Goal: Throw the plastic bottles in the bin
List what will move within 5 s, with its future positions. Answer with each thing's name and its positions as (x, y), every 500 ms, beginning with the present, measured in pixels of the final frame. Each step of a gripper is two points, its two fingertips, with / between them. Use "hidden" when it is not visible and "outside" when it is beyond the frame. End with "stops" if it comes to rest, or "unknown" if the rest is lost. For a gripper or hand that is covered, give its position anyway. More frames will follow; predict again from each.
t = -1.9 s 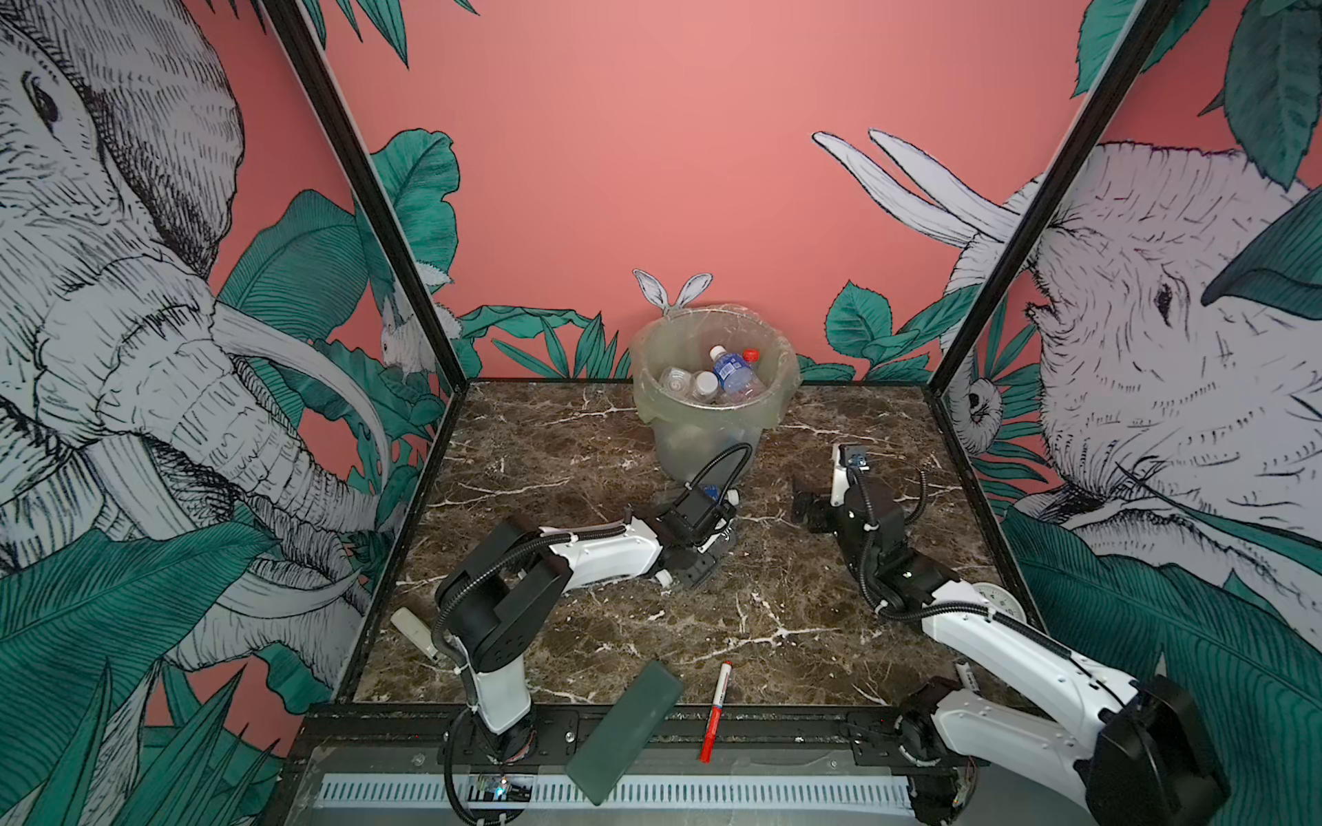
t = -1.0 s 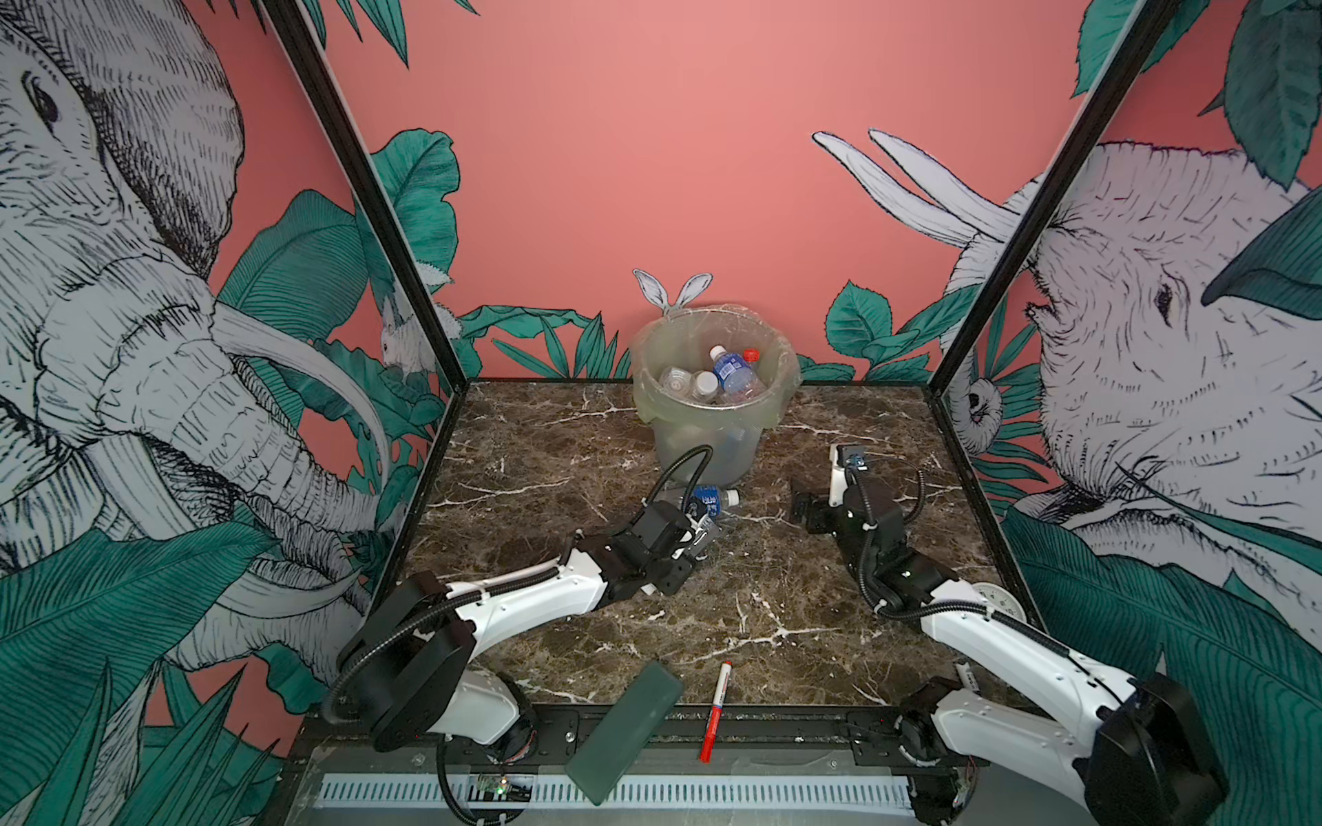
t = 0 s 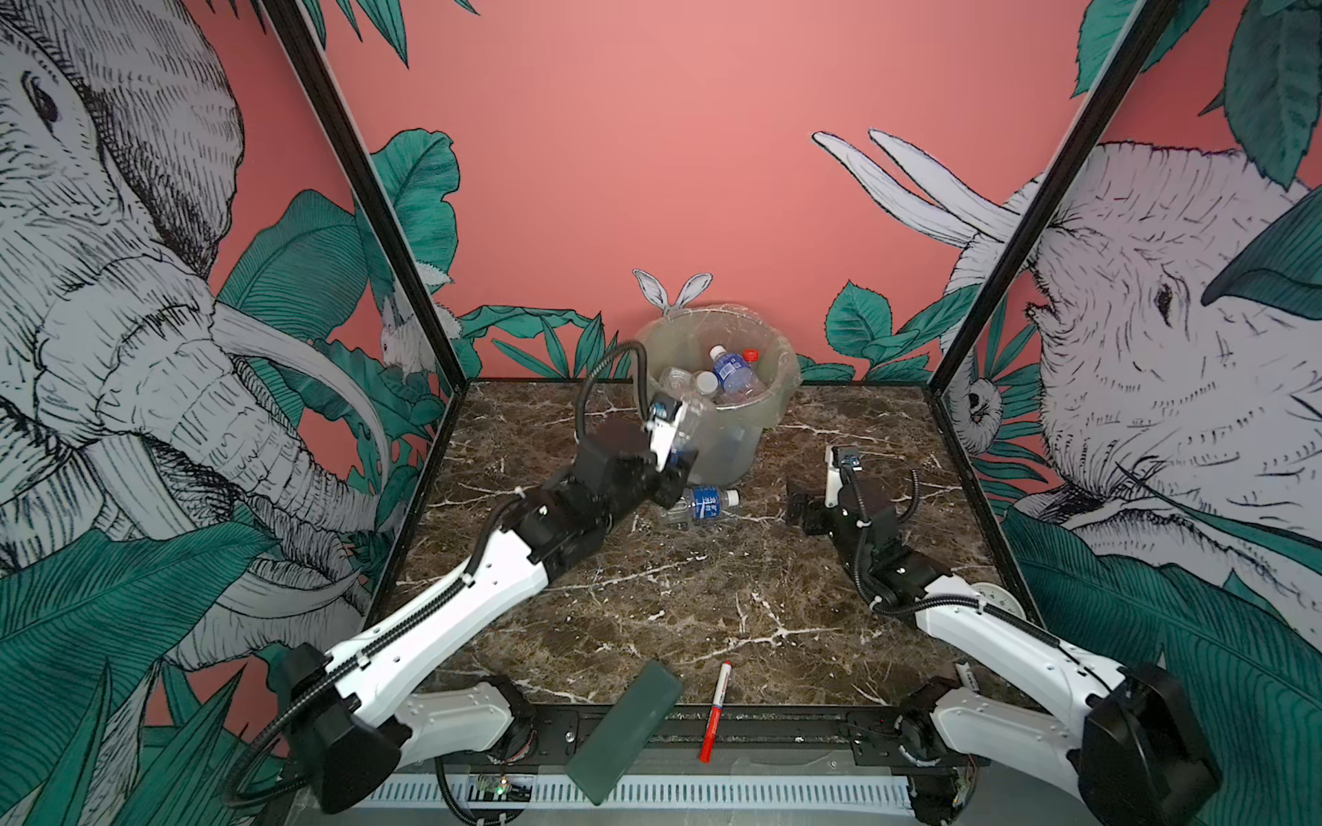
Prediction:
clear plastic bottle with blue label: (688, 425) (721, 376) (717, 365) stops
robot's left gripper: (662, 436)/(692, 451) (673, 306)/(725, 323) (642, 333)/(697, 352) (623, 405)/(675, 421) (617, 446)/(666, 458) (610, 463)/(655, 466) (622, 471)/(664, 474) (628, 487)/(670, 491) (641, 515)/(684, 525) (639, 507)/(683, 518) (658, 506)/(702, 518)
robot's right gripper: (789, 482)/(839, 480) (788, 486)/(837, 485) (780, 486)/(828, 484) (764, 490)/(809, 484) (724, 509)/(766, 492) (723, 515)/(765, 498) (731, 514)/(774, 504) (731, 524)/(773, 519) (735, 523)/(778, 520) (742, 521)/(785, 519) (757, 512)/(800, 514)

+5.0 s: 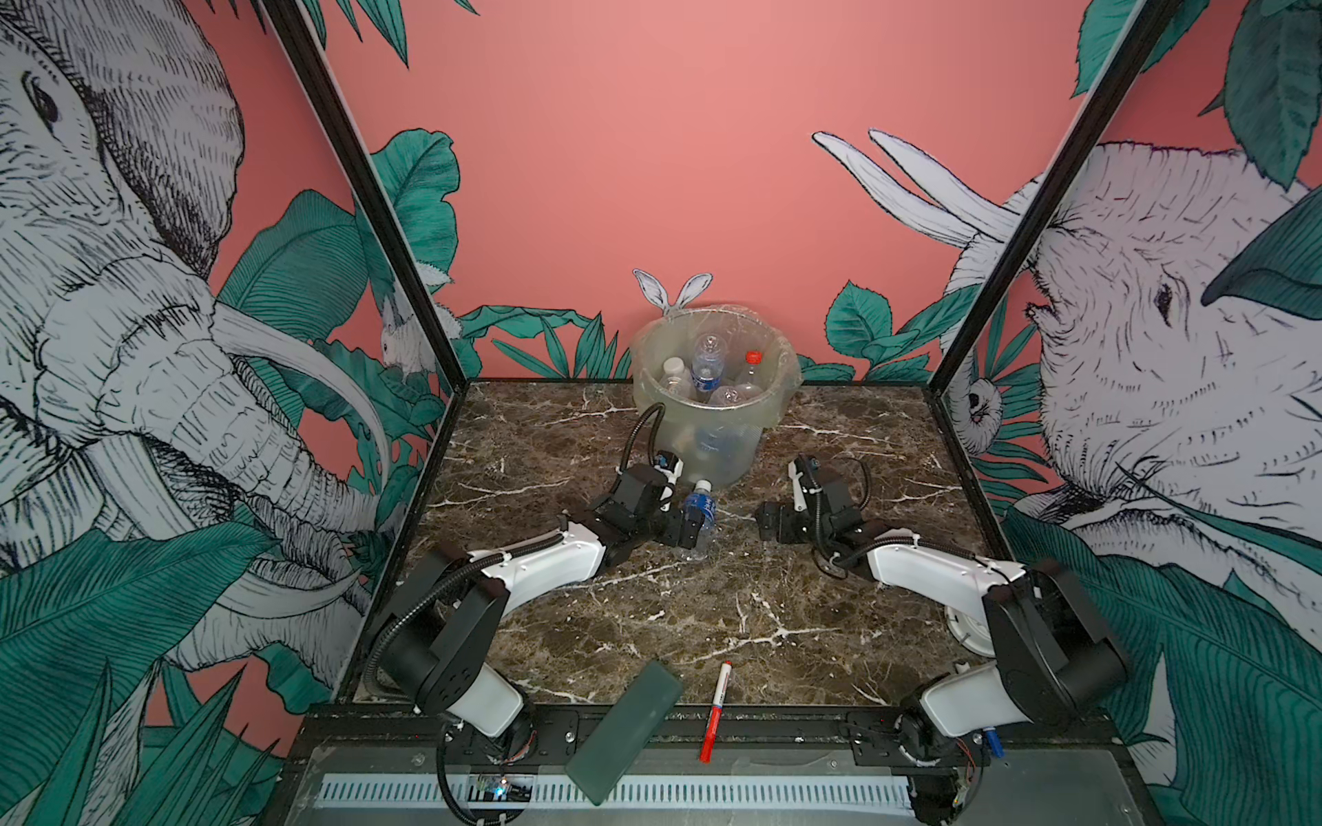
blue-label bottle with white cap: (696, 520) (698, 518) (700, 518) (700, 518) (700, 518) (696, 525) (678, 537) (653, 533) (675, 460) (693, 376) (695, 364)
robot's left gripper: (658, 506)/(702, 518) (677, 518)/(718, 532) (677, 522)/(715, 535) (680, 522)/(714, 534) (684, 521)/(711, 531) (677, 531)/(702, 541) (658, 545)/(683, 557) (636, 542)/(661, 553) (631, 514)/(657, 525) (673, 307)/(731, 324) (650, 349)/(705, 368)

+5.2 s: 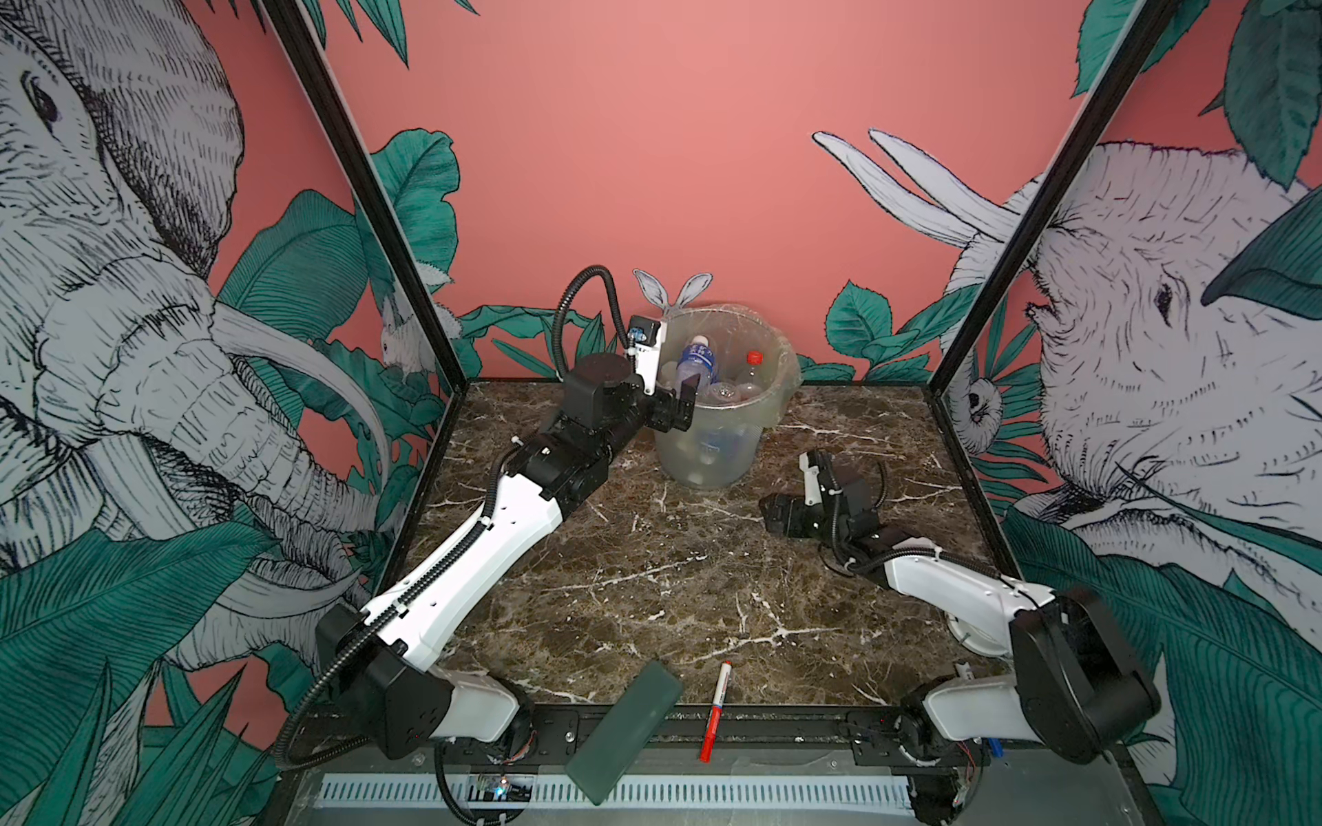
robot's left gripper: (638, 359)/(694, 377) (586, 429)/(637, 431) (571, 458)/(620, 454) (549, 459)/(601, 458) (523, 463)/(575, 461) (503, 475)/(556, 477) (510, 493)/(558, 495) (519, 487)/(566, 492) stops
robot's right gripper: (761, 502)/(801, 505) (769, 504)/(812, 506) (776, 502)/(821, 504) (794, 478)/(843, 479) (836, 451)/(889, 459) (846, 475)/(899, 479) (845, 482)/(899, 480) (832, 487)/(883, 480) (844, 487)/(893, 484) stops

